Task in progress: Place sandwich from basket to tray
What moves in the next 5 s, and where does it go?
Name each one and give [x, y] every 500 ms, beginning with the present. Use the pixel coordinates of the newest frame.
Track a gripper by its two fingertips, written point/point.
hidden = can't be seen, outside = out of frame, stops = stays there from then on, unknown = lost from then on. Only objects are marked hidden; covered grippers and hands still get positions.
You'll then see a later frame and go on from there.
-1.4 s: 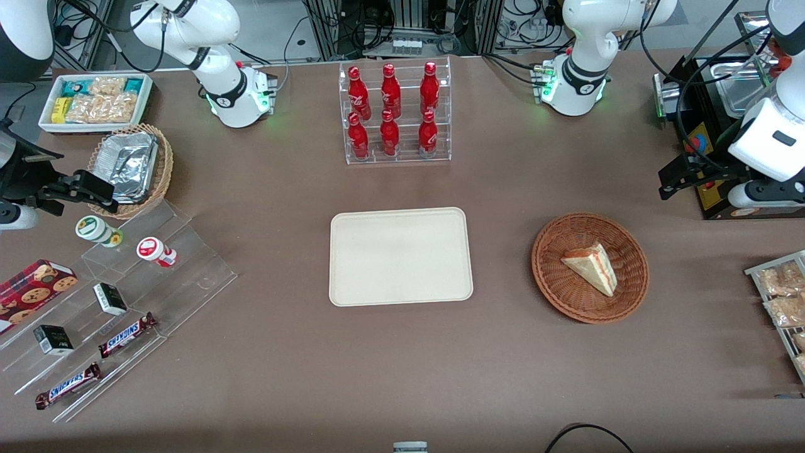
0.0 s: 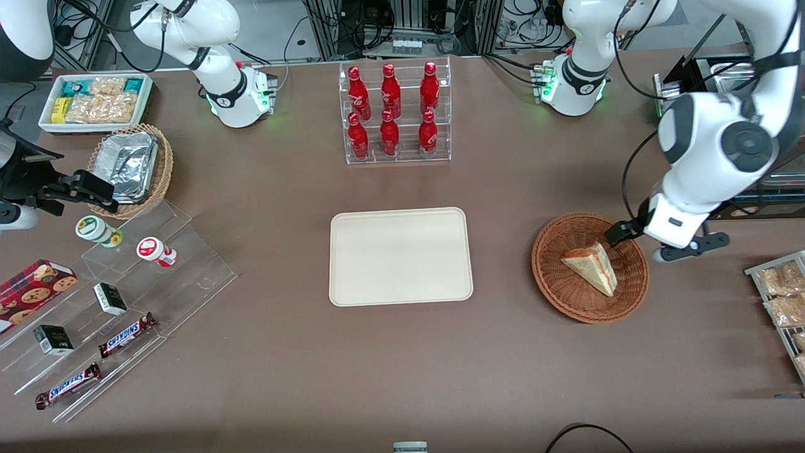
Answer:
triangular sandwich: [592, 268] [592, 268] [592, 268] [579, 268] [555, 268] [531, 268] [470, 262] [423, 259] [406, 258] [400, 253] [400, 253]
gripper: [612, 243]/[649, 233] [597, 256]/[625, 239] [586, 263]/[610, 245] [586, 263]/[597, 254] [588, 257]/[595, 253] [531, 251]/[538, 249] [457, 241]/[464, 241] [422, 238]/[429, 238] [404, 243]/[410, 243] [398, 239]/[407, 240] [383, 244]/[415, 246]

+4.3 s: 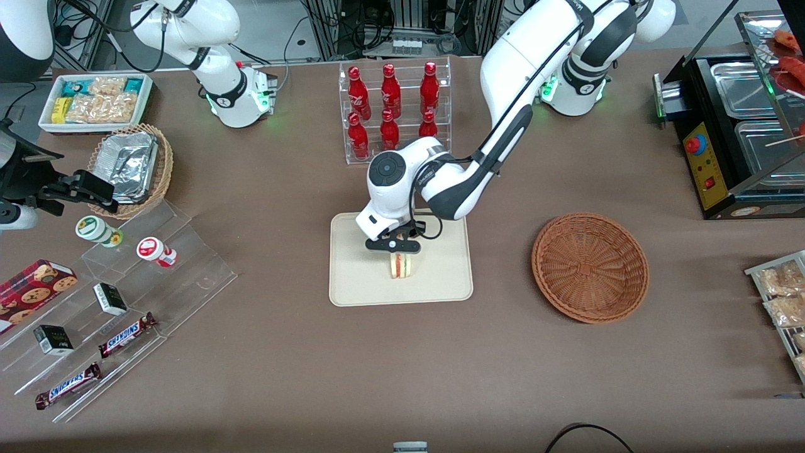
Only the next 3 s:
gripper: [399, 239]/[405, 239] [390, 243]/[413, 244] [387, 243]/[424, 240] [449, 249]/[491, 241] [549, 224]/[597, 221] [626, 208]/[677, 211] [664, 199]/[718, 200]

